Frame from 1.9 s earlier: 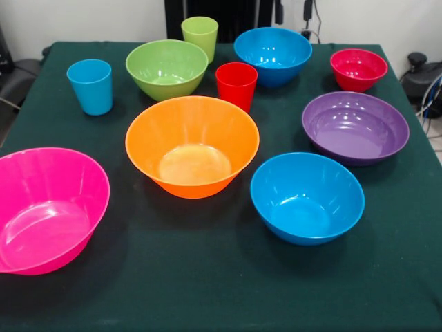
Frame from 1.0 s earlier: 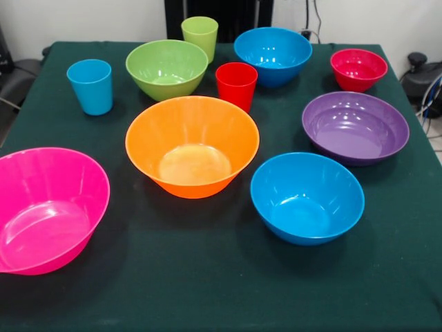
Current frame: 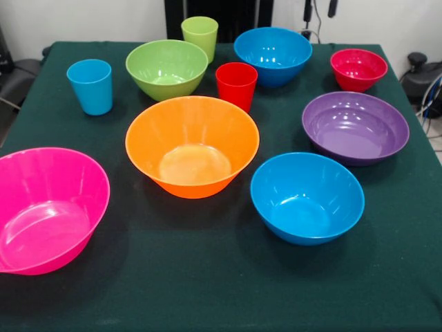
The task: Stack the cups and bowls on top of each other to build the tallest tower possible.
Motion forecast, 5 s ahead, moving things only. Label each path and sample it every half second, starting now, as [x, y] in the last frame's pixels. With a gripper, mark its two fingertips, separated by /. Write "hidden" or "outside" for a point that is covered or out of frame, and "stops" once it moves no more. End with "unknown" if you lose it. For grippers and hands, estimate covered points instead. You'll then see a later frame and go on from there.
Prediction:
blue bowl: [273, 56] [273, 56] [256, 57] [243, 56] [234, 57] [232, 58] [238, 60] stops
green bowl: [167, 70] [167, 70] [167, 70] [165, 70] [157, 70] [153, 71] stops
red cup: [236, 89] [236, 89] [236, 89] [232, 89] [226, 89] stops
gripper: [331, 17]/[313, 20] [329, 33]/[310, 35] [309, 40]/[291, 41] [299, 46]/[281, 46] [297, 47]/[278, 47] [297, 41]/[277, 41] [304, 28]/[283, 28] [305, 19]/[284, 19] [303, 27]/[282, 27] [309, 52]/[287, 52] [317, 78]/[295, 78]

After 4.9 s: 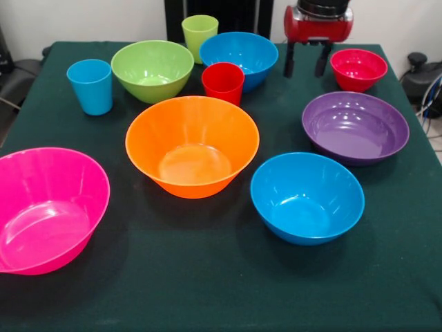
large orange bowl: [192, 147] [192, 147] [192, 147] [192, 147] [192, 147] [192, 147] [192, 147] [206, 144] [218, 142] [222, 141] [222, 141]
gripper: [317, 78]/[295, 78] [332, 102]/[309, 102] [315, 112]/[291, 111] [297, 115]/[272, 114] [248, 123]/[223, 121] [228, 131]/[202, 129] [255, 134]/[229, 135] [301, 124]/[275, 128] [312, 120]/[287, 124] [313, 120]/[289, 124] [309, 120]/[285, 125]

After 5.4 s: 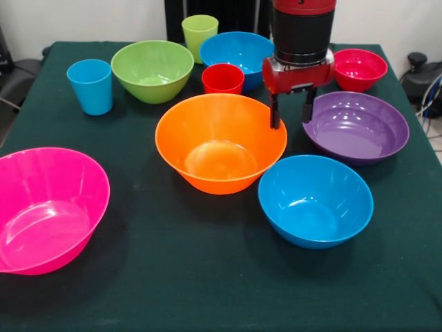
large orange bowl: [221, 142] [221, 142] [218, 143] [213, 144] [209, 146] [205, 147] stops
gripper: [305, 122]/[282, 127] [295, 123]/[272, 127] [279, 124]/[256, 127] [266, 123]/[244, 126] [265, 125]/[243, 128] [254, 126]/[252, 127] [254, 126]/[252, 126] [265, 125]/[243, 128] stops

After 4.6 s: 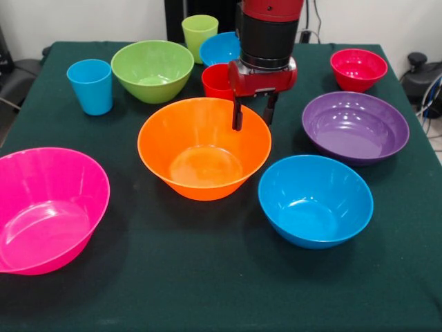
large orange bowl: [204, 148] [204, 148] [203, 148] [203, 147] [212, 145] [252, 139] [268, 133] [278, 123] [283, 112] [286, 108] [294, 106]
blue bowl: [316, 201] [316, 201] [316, 201] [316, 201] [319, 203] [335, 210] [339, 211] stops
shallow purple bowl: [355, 128] [355, 128] [355, 128] [355, 128] [355, 128] [355, 128] [359, 127] [363, 126] [365, 125] [368, 125] [373, 124]
gripper: [265, 126]/[244, 129] [265, 126]/[244, 129] [255, 126]/[253, 126] [255, 126]/[253, 126] [262, 124]/[260, 124] [309, 114]/[309, 114] [327, 105]/[327, 105] [333, 98]/[333, 98] [338, 87]/[338, 87] [339, 83]/[339, 83] [348, 81]/[348, 81]

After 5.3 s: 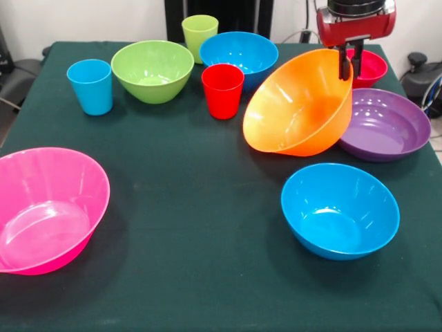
large orange bowl: [300, 104] [302, 103] [307, 102] [318, 100] [346, 95] [378, 86] [385, 85] [357, 90] [318, 95] [291, 98] [283, 101]
shallow purple bowl: [377, 124] [380, 124] [382, 124] [387, 124] [404, 123] [432, 121] hidden hidden hidden hidden hidden
gripper: [353, 78]/[353, 78] [353, 76]/[353, 76] [358, 73]/[358, 73] [370, 71]/[370, 71] [398, 63]/[398, 63] [437, 51]/[437, 51] [439, 50]/[439, 50] [414, 57]/[414, 57] [367, 68]/[367, 68] [344, 73]/[344, 73] [337, 79]/[337, 79]

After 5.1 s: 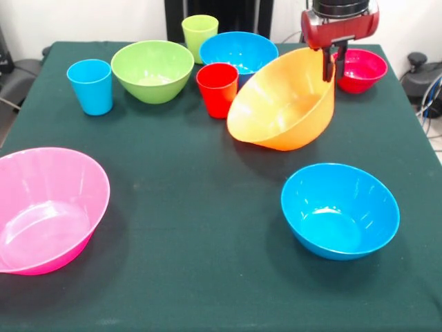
large orange bowl: [282, 101] [273, 102] [269, 104] [269, 110] [273, 118] [275, 133] [279, 143] [289, 116] [301, 73] [310, 88] [315, 120]
blue bowl: [340, 212] [340, 212] [340, 212] [340, 212] [340, 212] [349, 224] [359, 237] stops
red cup: [218, 89] [210, 89] [209, 92] [211, 97] stops
gripper: [336, 80]/[336, 80] [325, 79]/[325, 79] [321, 79]/[321, 79] [327, 85]/[327, 85] [334, 96]/[334, 96] [336, 116]/[336, 116] [342, 123]/[342, 123] [360, 73]/[360, 73] [381, 11]/[381, 11] [387, 51]/[387, 51] [383, 98]/[383, 98]

